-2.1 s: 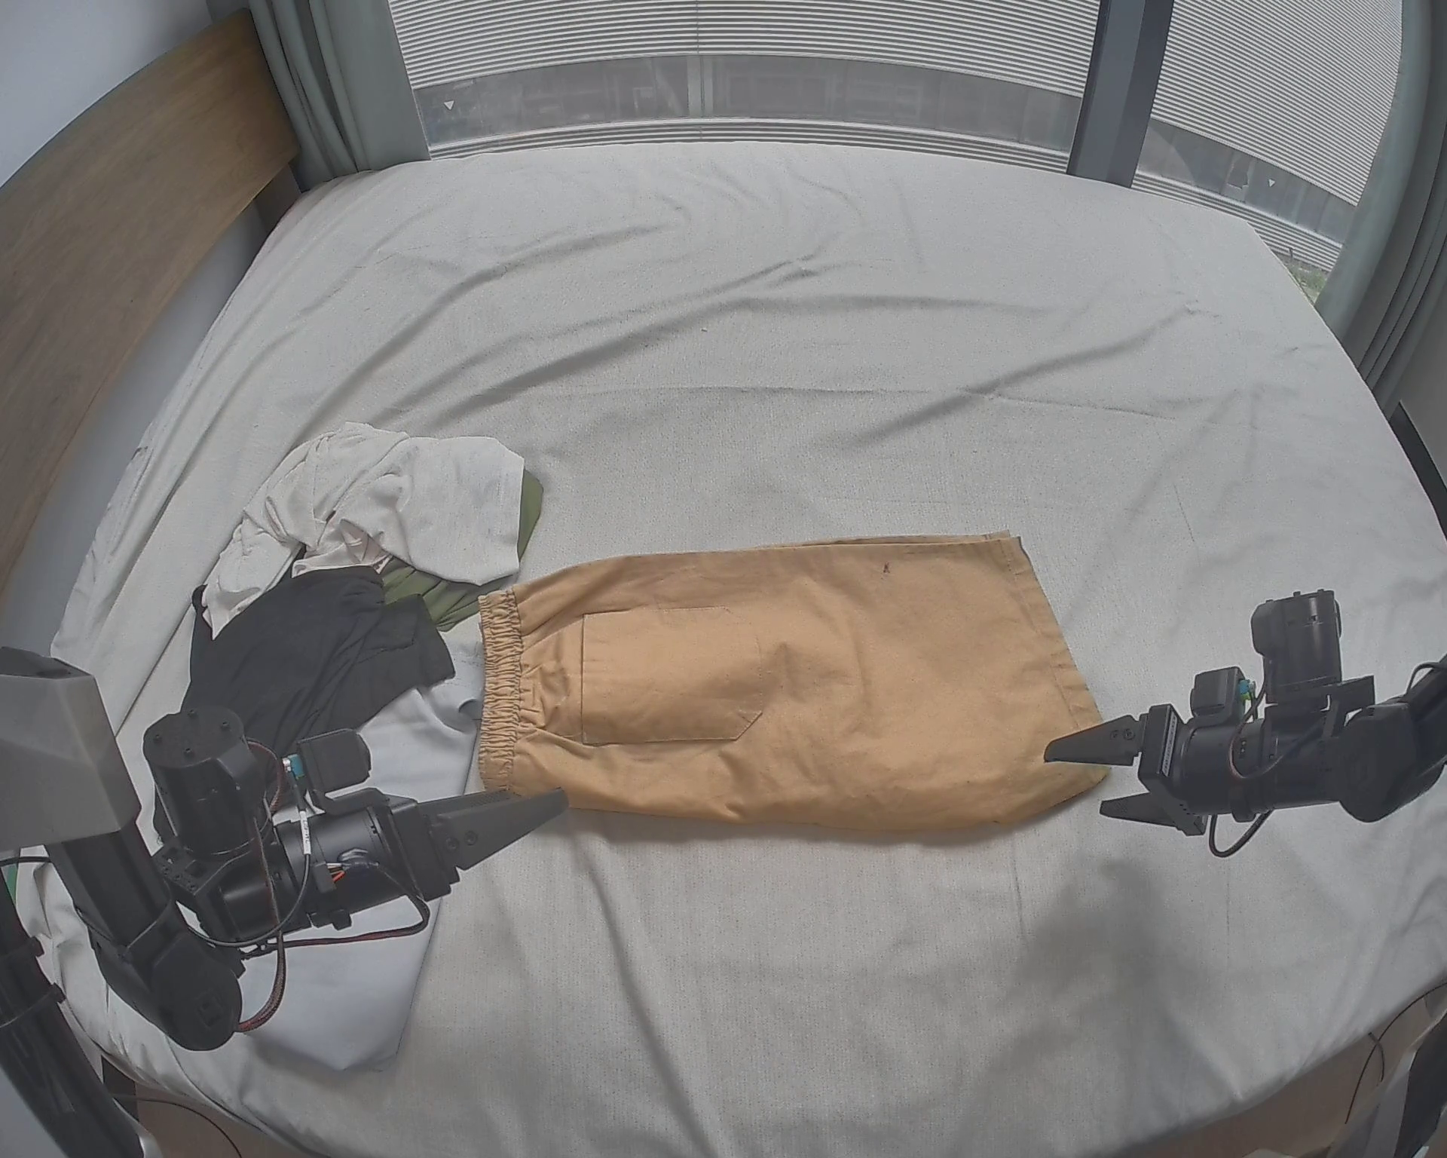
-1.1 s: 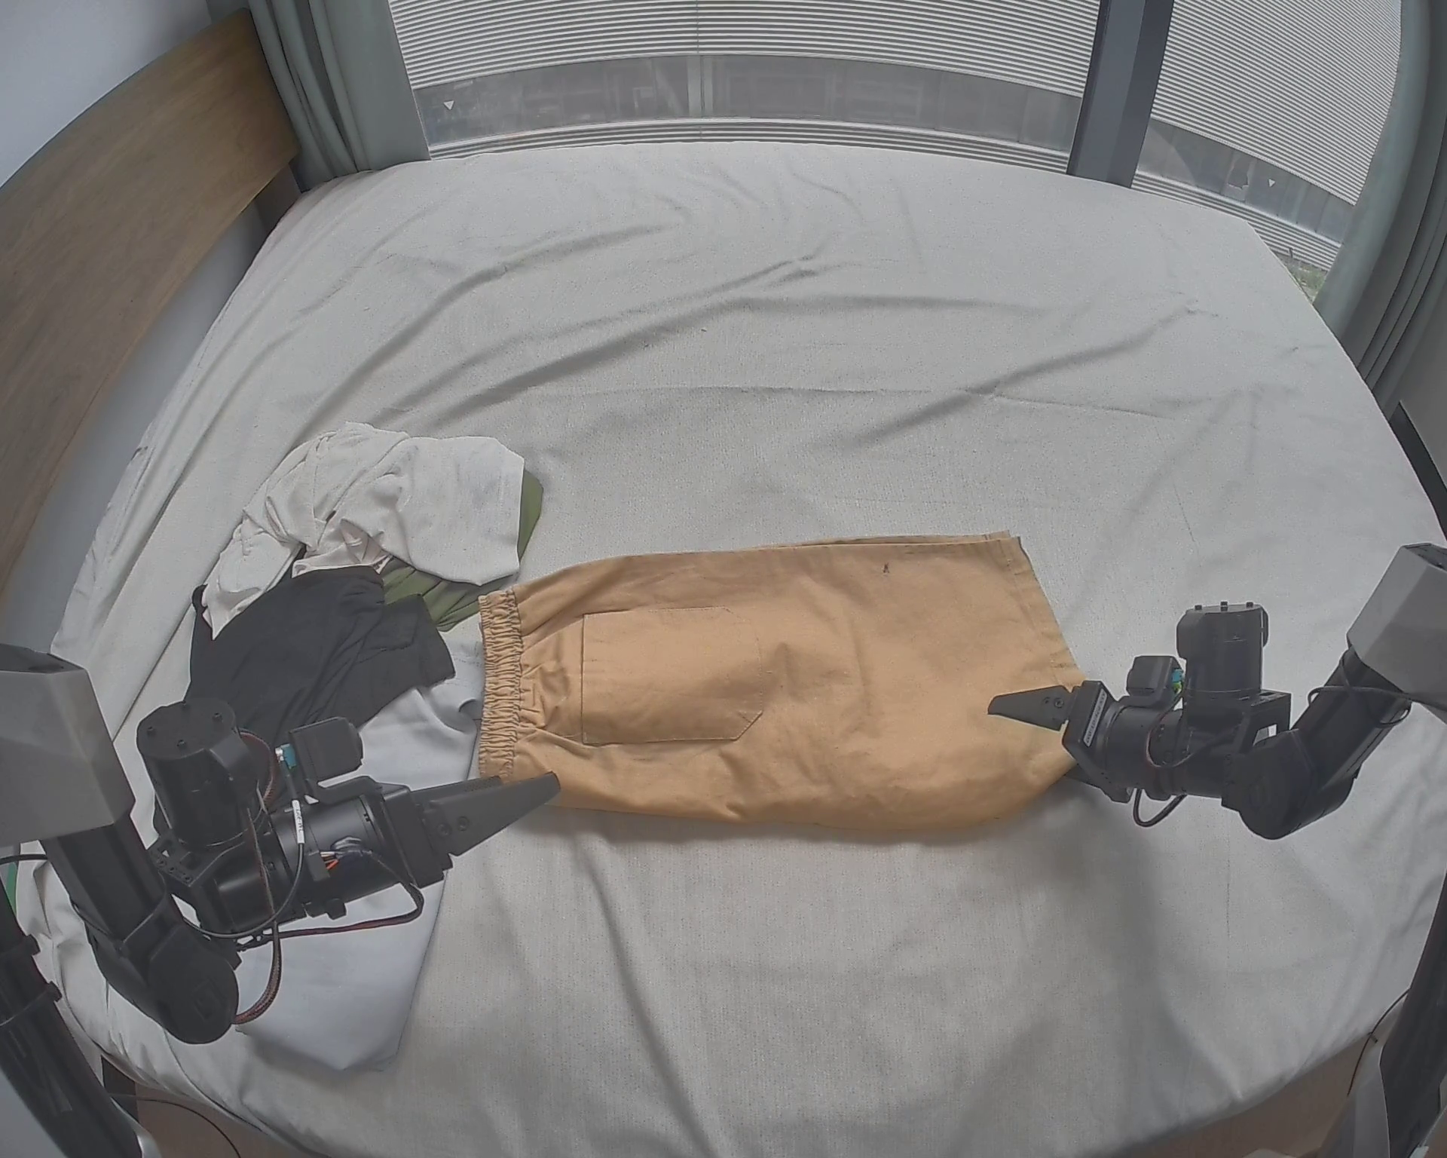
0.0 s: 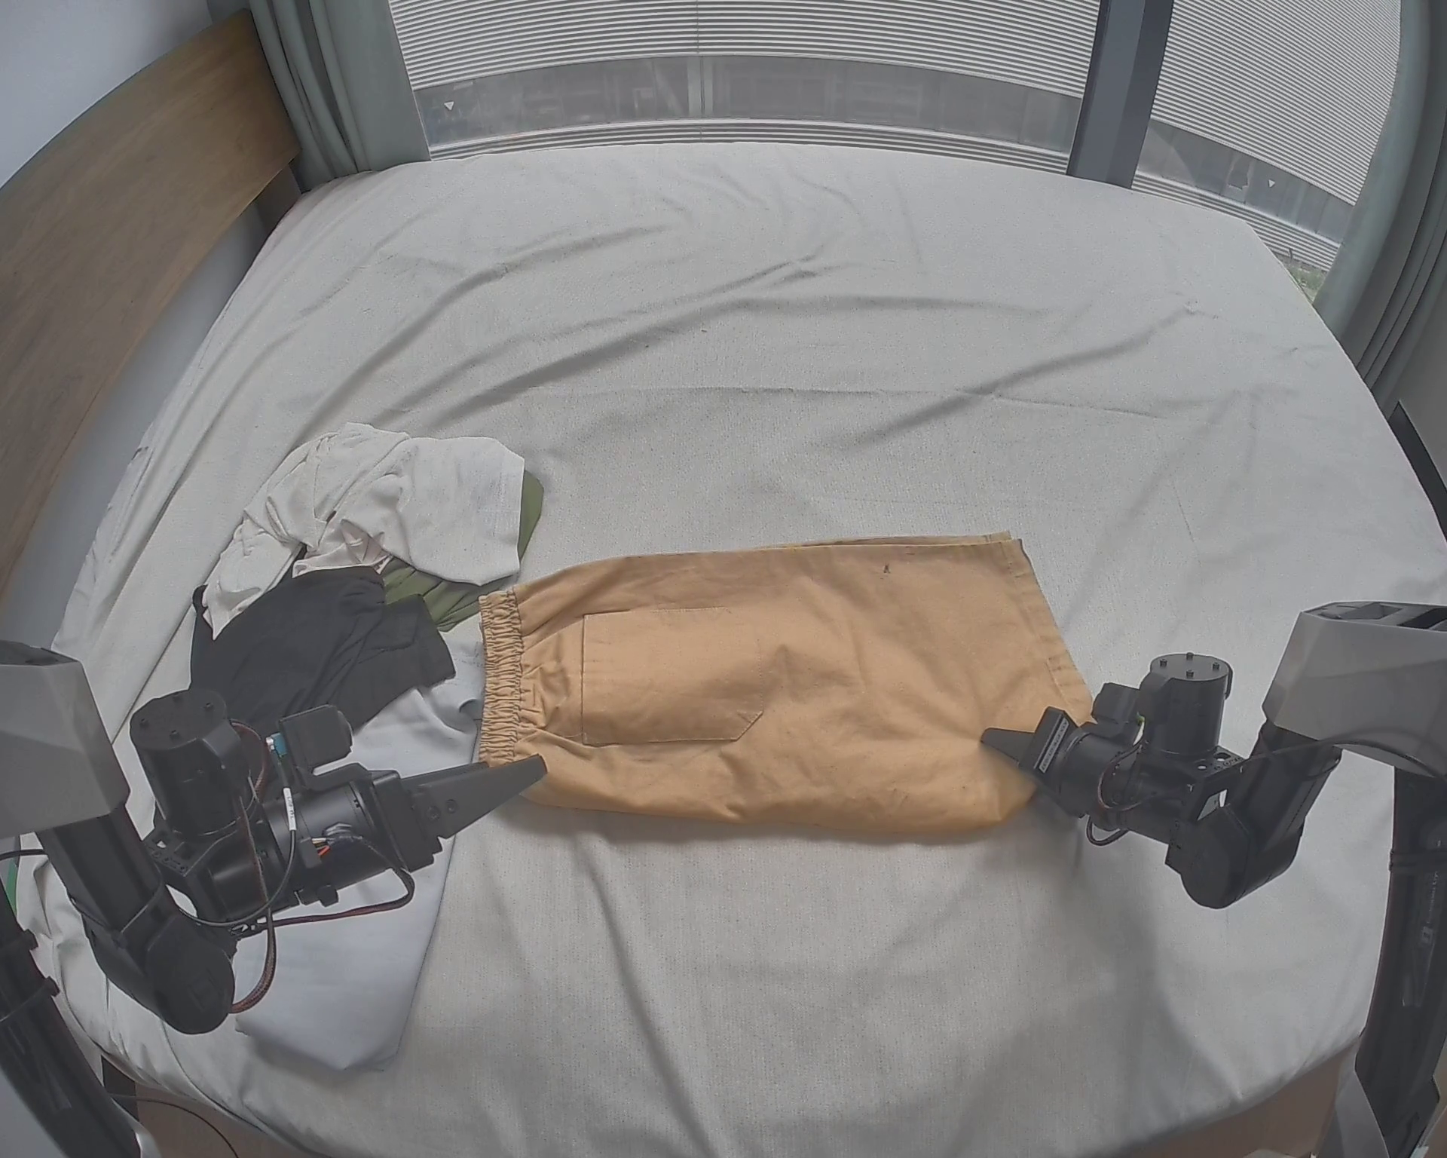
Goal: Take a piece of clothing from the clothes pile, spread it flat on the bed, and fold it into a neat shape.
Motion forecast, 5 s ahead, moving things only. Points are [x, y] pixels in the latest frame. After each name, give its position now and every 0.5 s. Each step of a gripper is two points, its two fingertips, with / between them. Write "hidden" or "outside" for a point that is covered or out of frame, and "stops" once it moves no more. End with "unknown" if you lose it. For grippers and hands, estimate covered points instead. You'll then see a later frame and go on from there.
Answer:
tan shorts: [794, 690] [805, 703] [848, 719] [877, 753] [911, 776] stops
robot's left gripper: [485, 765]/[537, 765] [484, 768]/[536, 767] [485, 772]/[537, 770] [502, 807]/[557, 803] [511, 826]/[567, 821] [513, 823]/[568, 818] [528, 835]/[584, 832] [564, 838]/[622, 836] [597, 847]/[656, 846] [629, 800]/[686, 787] [649, 771]/[694, 752]
robot's right gripper: [987, 735]/[990, 738] [1009, 761]/[1012, 764] [1060, 767]/[1064, 770] [1091, 823]/[1094, 826] [1123, 833]/[1128, 836] [1173, 765]/[1222, 807] [1214, 619]/[1253, 658] [1204, 530]/[1229, 562] stops

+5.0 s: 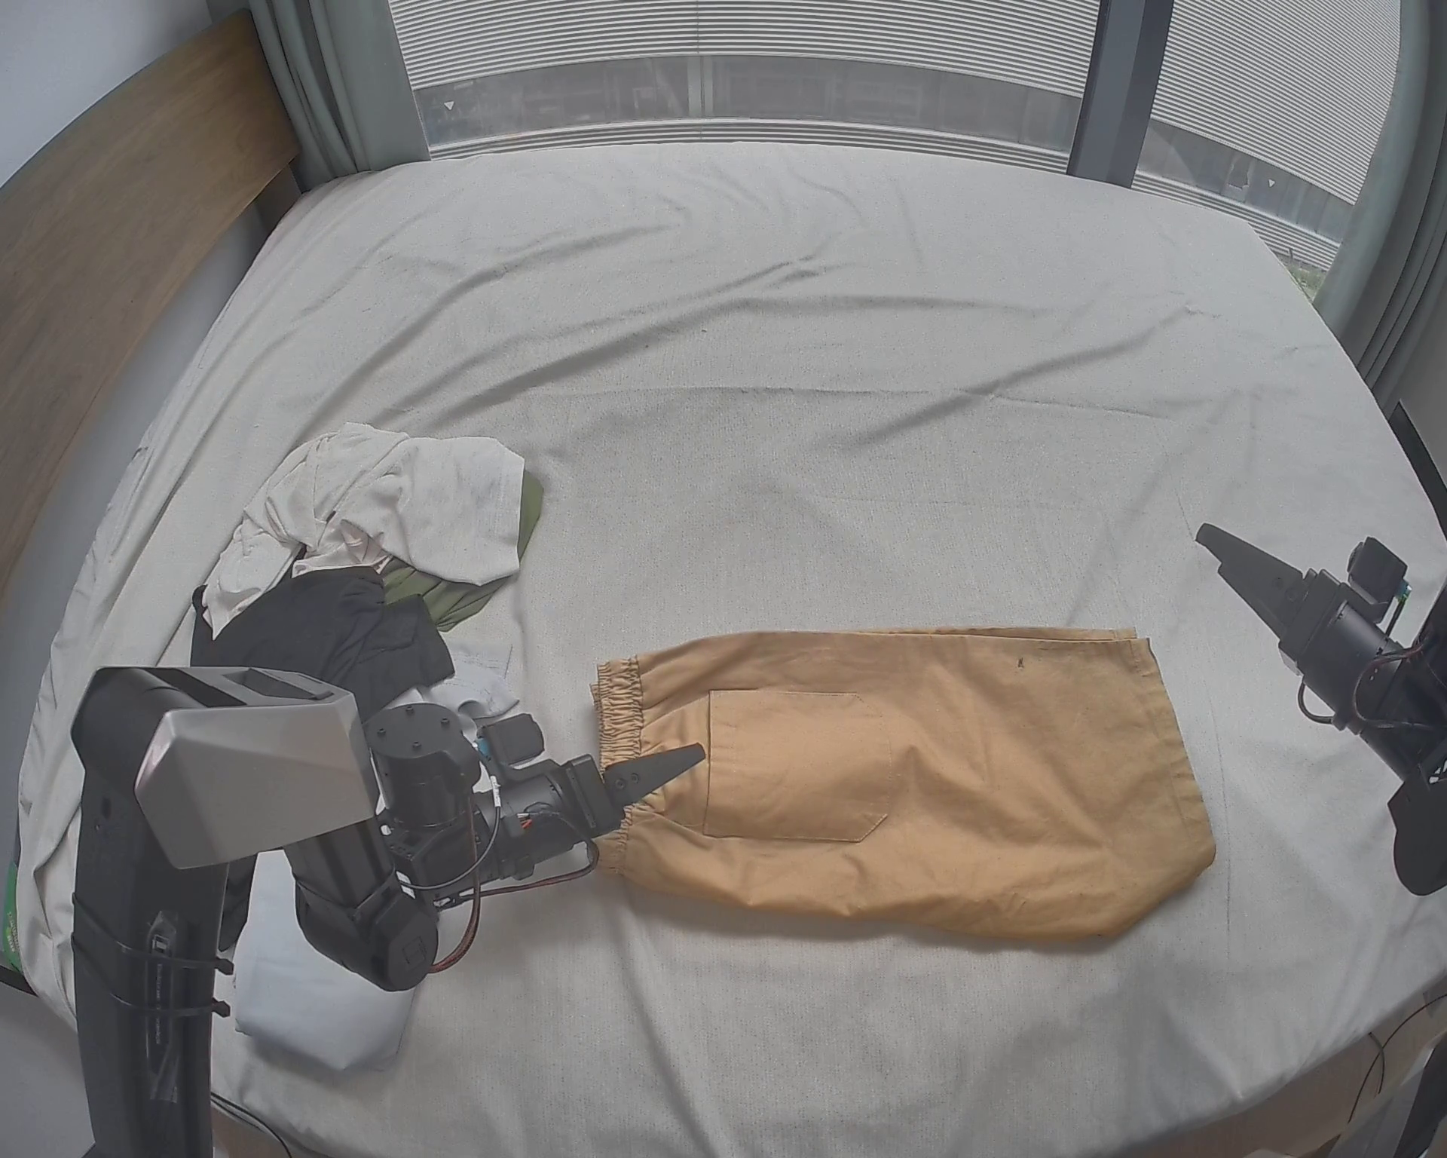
tan shorts: [913, 783] [911, 785] [854, 816] [794, 839] [743, 853] [741, 855] [744, 856] [775, 854] [807, 847] [837, 841] [857, 840]
robot's left gripper: [649, 771]/[694, 752] [656, 778]/[665, 774] [592, 831]/[601, 827] [502, 843]/[510, 840] [443, 847]/[449, 843] [444, 845]/[451, 842] [500, 828]/[507, 826] [563, 816]/[571, 814] [662, 777]/[671, 775] [729, 759]/[739, 757] [837, 773]/[847, 771]

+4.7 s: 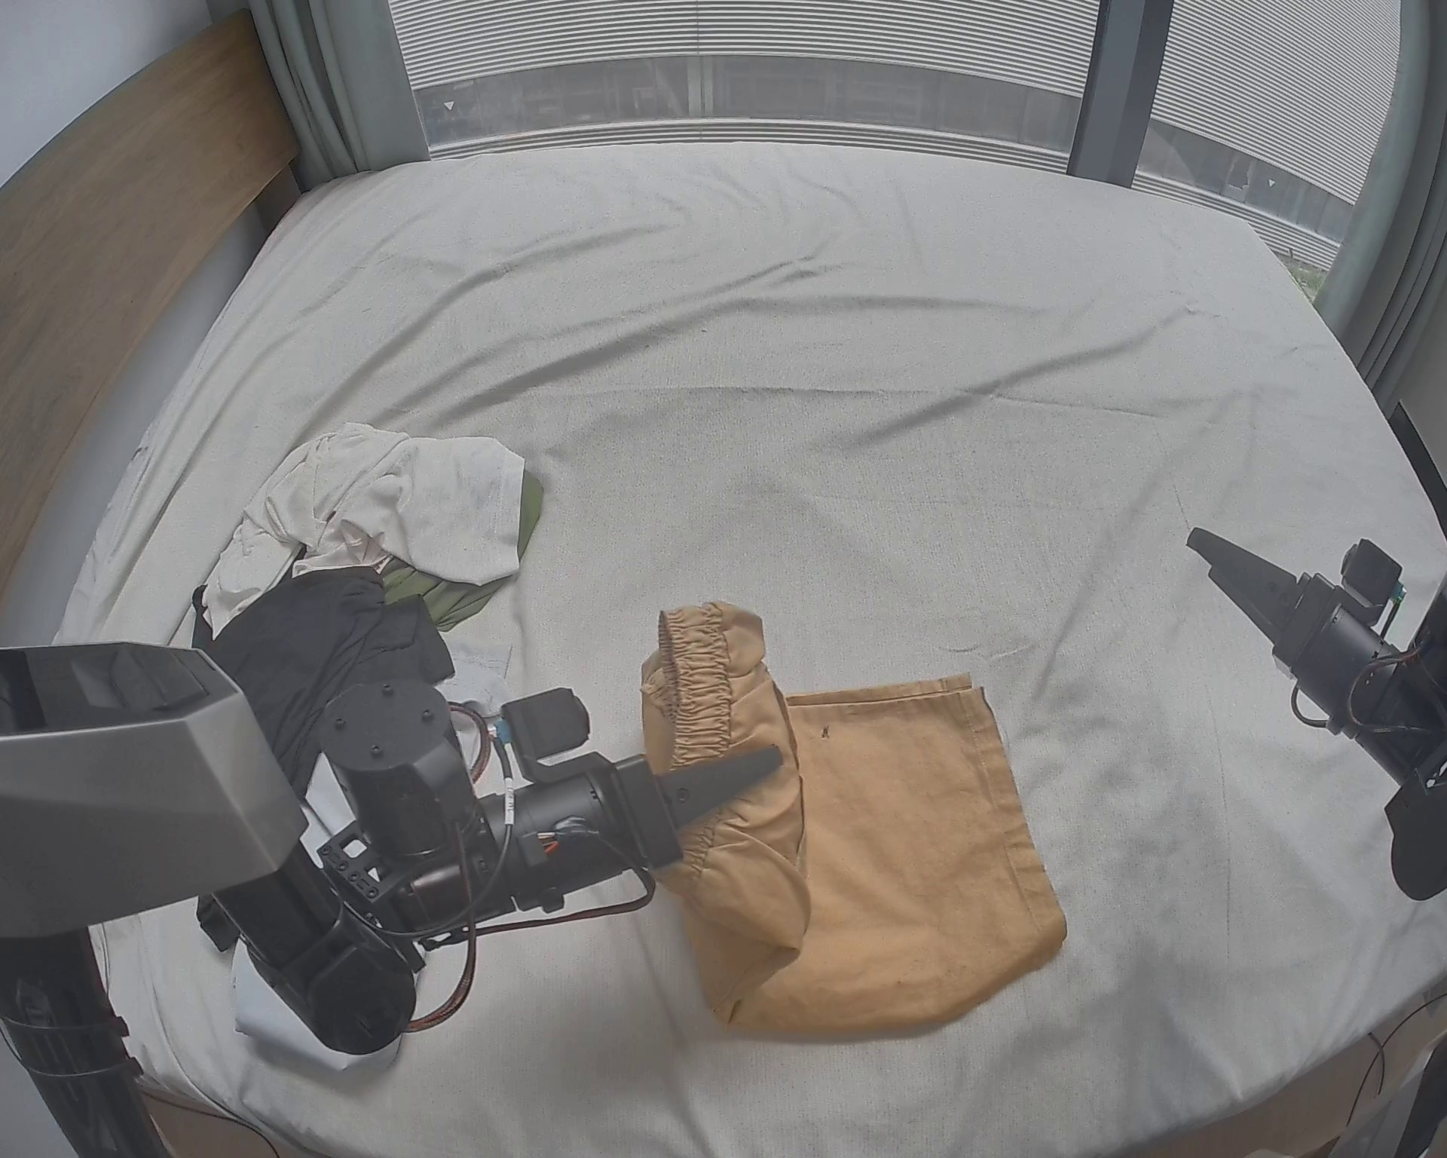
tan shorts: [850, 839] [861, 841] [874, 845] [875, 850] stops
robot's left gripper: [771, 757]/[782, 756] [867, 781]/[878, 779] [919, 792]/[930, 790] [930, 808]/[941, 806] [905, 813]/[975, 800] [887, 818]/[961, 804] [698, 754]/[765, 742] [533, 690]/[596, 699] [483, 710]/[559, 754] [458, 748]/[543, 838] [450, 768]/[533, 859]
robot's right gripper: [1197, 531]/[1217, 564] [1196, 531]/[1216, 564] [1197, 531]/[1217, 564] [1197, 530]/[1217, 563] [1197, 530]/[1217, 563] [1196, 533]/[1216, 566] [1173, 563]/[1193, 594] [1140, 646]/[1168, 674] [1100, 751]/[1143, 757] [1089, 791]/[1134, 796] [1080, 841]/[1129, 843]

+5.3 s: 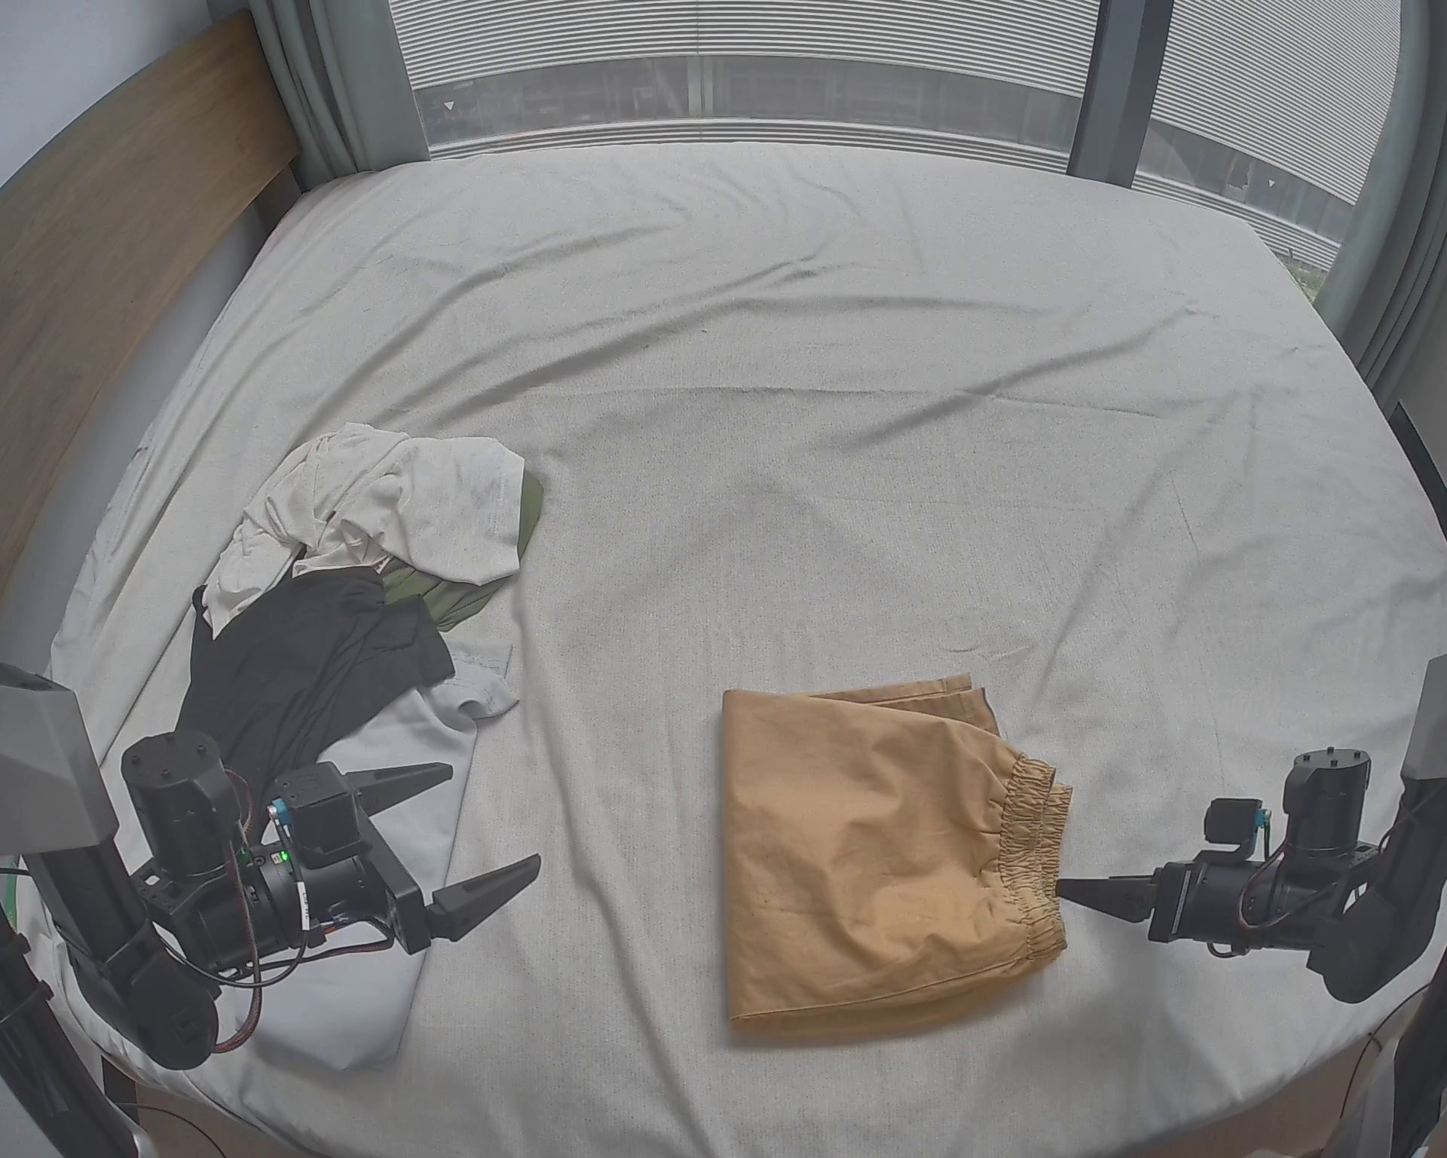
tan shorts: [882, 857] [882, 857] [882, 857] [882, 857] [879, 855] [879, 850] [895, 804] [911, 731] [926, 621] [941, 510] [932, 434]
robot's right gripper: [1057, 887]/[1109, 881] [1021, 923]/[1075, 914] [977, 941]/[1034, 930] [949, 932]/[1005, 926] [956, 919]/[975, 919] [958, 882]/[969, 883] [978, 798]/[985, 801] [983, 682]/[988, 686] [996, 546]/[999, 555] [1014, 412]/[1018, 426] [989, 342]/[994, 355]

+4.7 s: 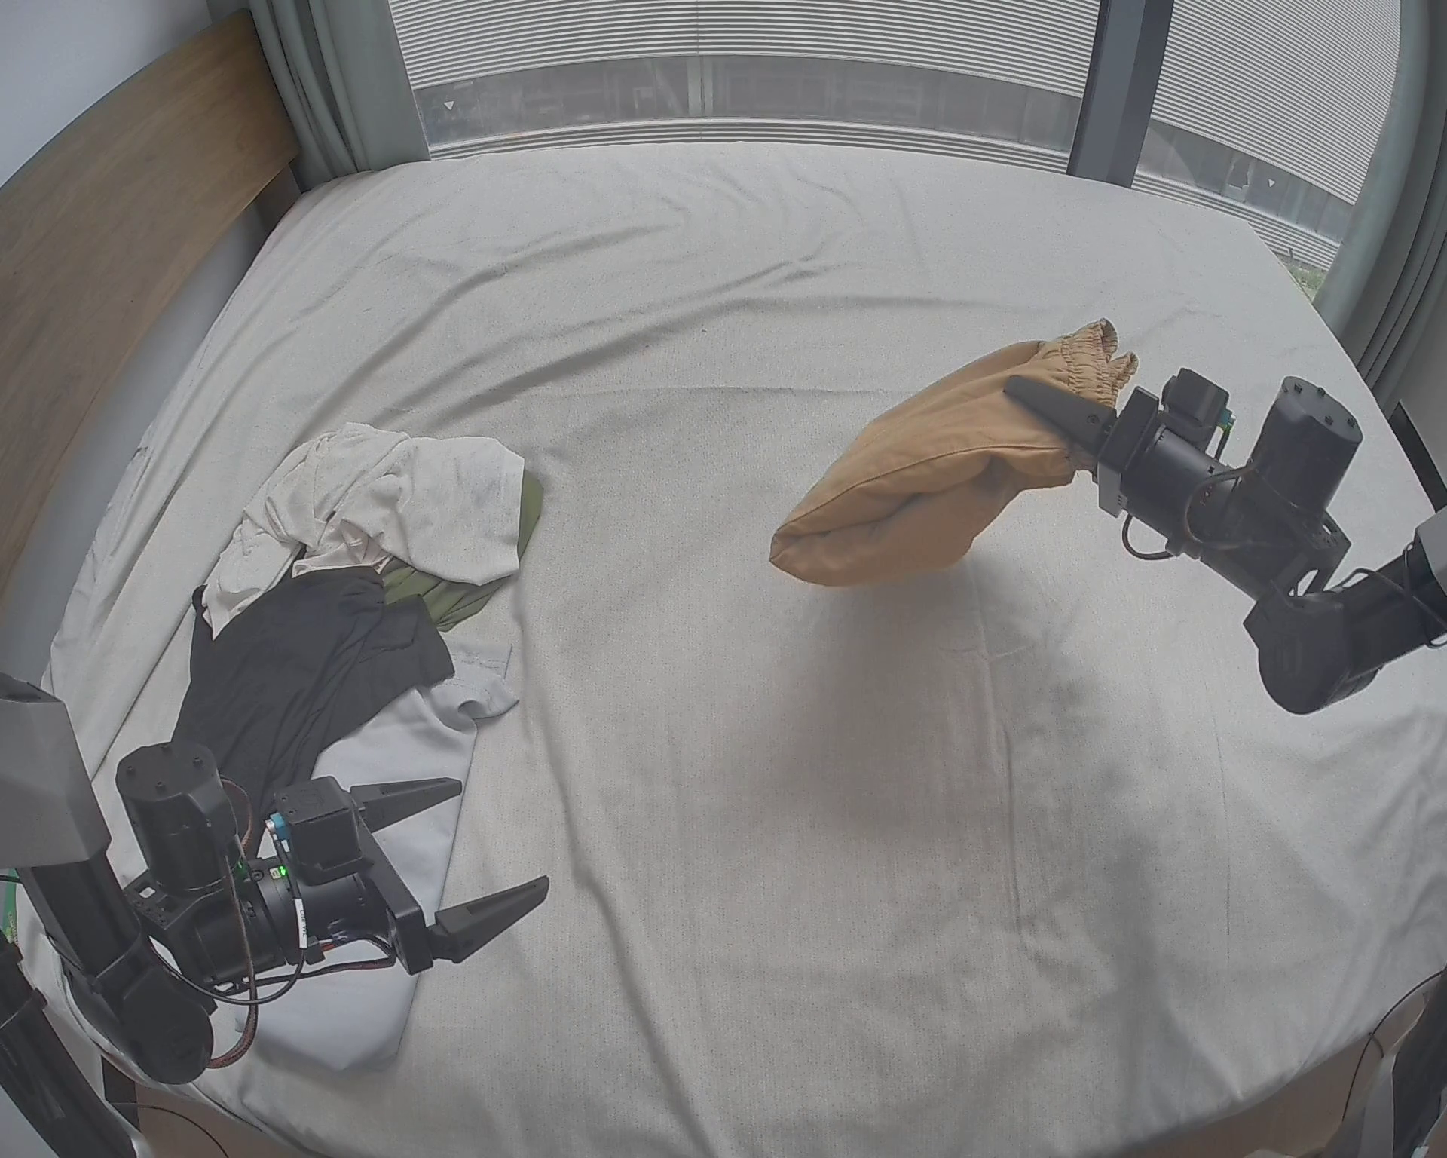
tan shorts: [947, 466] [922, 438] [904, 508] [912, 552] [918, 563] stops
robot's left gripper: [460, 786]/[542, 882] [463, 795]/[544, 892] [462, 797]/[544, 893] [461, 794]/[543, 890] [461, 792]/[543, 889] [473, 790]/[552, 880] [434, 722]/[495, 836] [395, 847]/[423, 1002] [253, 940]/[277, 1082] [163, 961]/[190, 1110] [142, 986]/[208, 1129]
robot's right gripper: [1010, 372]/[1015, 386] [971, 346]/[977, 358] [964, 480]/[971, 490] [984, 578]/[991, 586] [973, 610]/[1008, 638] [1071, 649]/[1107, 673] [1141, 623]/[1154, 630] [1282, 823]/[1256, 761] [1422, 973]/[1407, 869] [1423, 983]/[1445, 884] [1381, 949]/outside

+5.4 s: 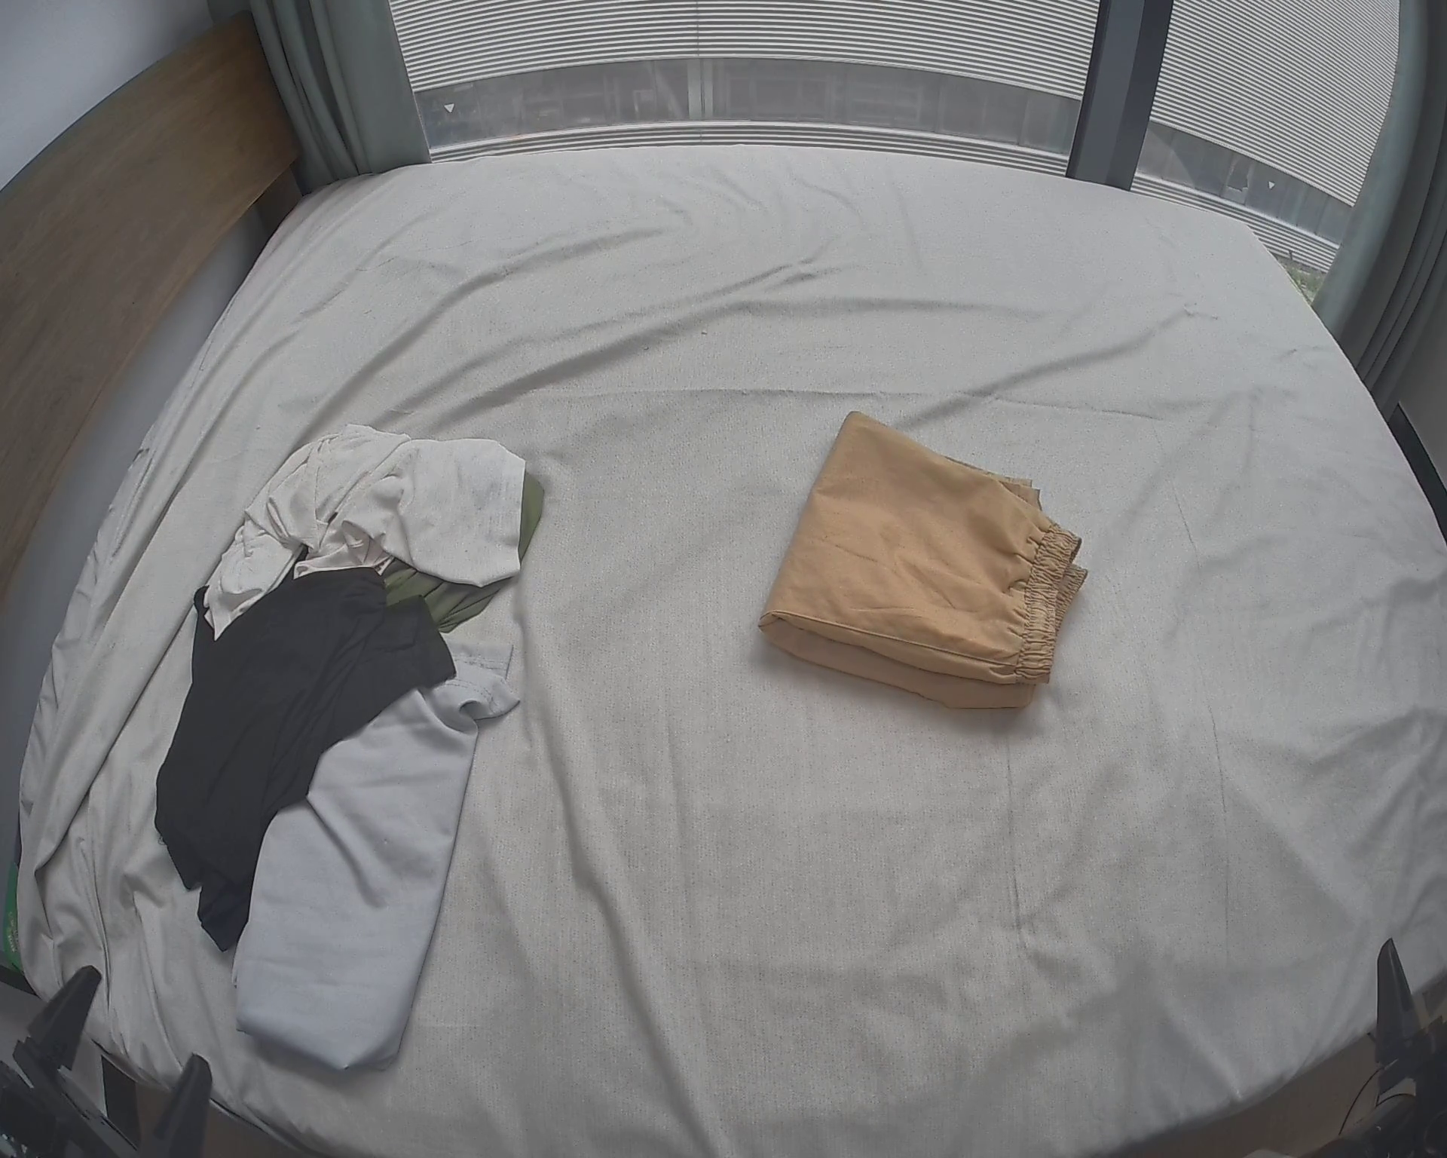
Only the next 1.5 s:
robot's left gripper: [87, 966]/[188, 1049] [63, 968]/[164, 1025] stops
robot's right gripper: [1394, 936]/outside [1389, 940]/outside [1363, 967]/[1439, 917] [1366, 964]/[1441, 913]

